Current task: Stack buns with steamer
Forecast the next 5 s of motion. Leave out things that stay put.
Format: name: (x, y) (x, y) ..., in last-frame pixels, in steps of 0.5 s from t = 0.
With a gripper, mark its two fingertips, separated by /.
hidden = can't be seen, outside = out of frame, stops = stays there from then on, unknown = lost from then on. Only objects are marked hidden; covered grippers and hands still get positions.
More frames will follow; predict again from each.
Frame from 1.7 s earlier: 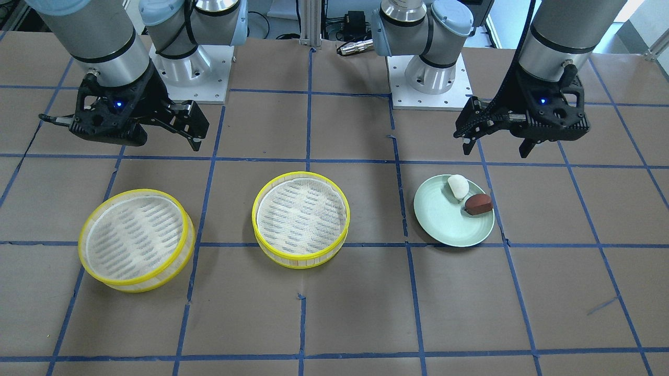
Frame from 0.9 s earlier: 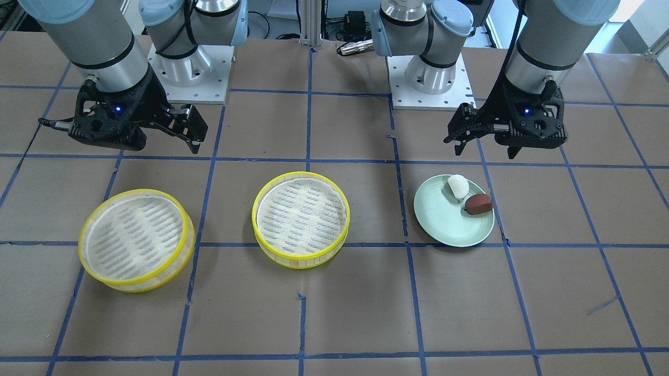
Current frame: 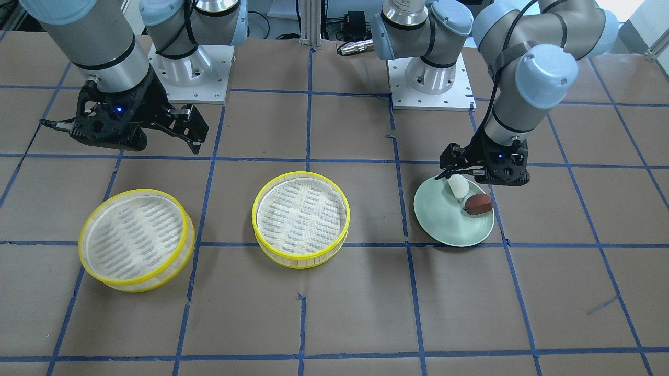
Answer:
yellow-rimmed steamer tray: (137, 239) (137, 239) (137, 239) (136, 238) (134, 236) (137, 237) (142, 239) (215, 233) (274, 225) (296, 214) (302, 208)
white bun: (458, 186) (458, 186) (458, 186) (425, 186) (379, 187) (344, 199) (314, 216) hidden hidden hidden hidden
robot's left gripper: (482, 182)/(446, 181) (477, 186)/(444, 185) (467, 186)/(449, 185) (459, 187)/(455, 187) (398, 181)/(394, 182) (314, 201)/(312, 201) (319, 207)/(292, 208) (347, 211)/(308, 211) (414, 221)/(373, 220) (468, 220)/(429, 217) (481, 213)/(443, 211)
robot's right gripper: (196, 150)/(147, 144) (155, 159)/(106, 150) (84, 204)/(36, 204) (95, 233)/(55, 237) (92, 238)/(75, 240) (76, 242)/(72, 243) (91, 240)/(87, 240) (177, 232)/(173, 232) (224, 220)/(220, 220) (247, 212)/(243, 212) (253, 206)/(249, 206)

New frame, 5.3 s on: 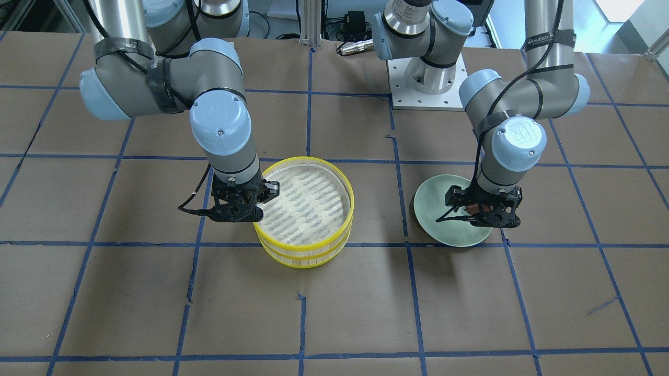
brown bun: (478, 204) (478, 204) (478, 204) (449, 199) (408, 194) (367, 188) (346, 197) (328, 209) (320, 214) stops
robot's left gripper: (493, 209)/(456, 208) (496, 207)/(469, 206) (480, 208)/(474, 208) (480, 209)/(478, 209) (428, 198)/(426, 198) (341, 191)/(339, 191) (322, 202)/(305, 202) (359, 206)/(317, 204) (451, 181)/(406, 179) (487, 131)/(438, 131) (486, 128)/(438, 128)
robot's right gripper: (254, 205)/(250, 205) (260, 202)/(250, 202) (252, 196)/(218, 195) (209, 153)/(159, 147) (205, 137)/(154, 131) stops

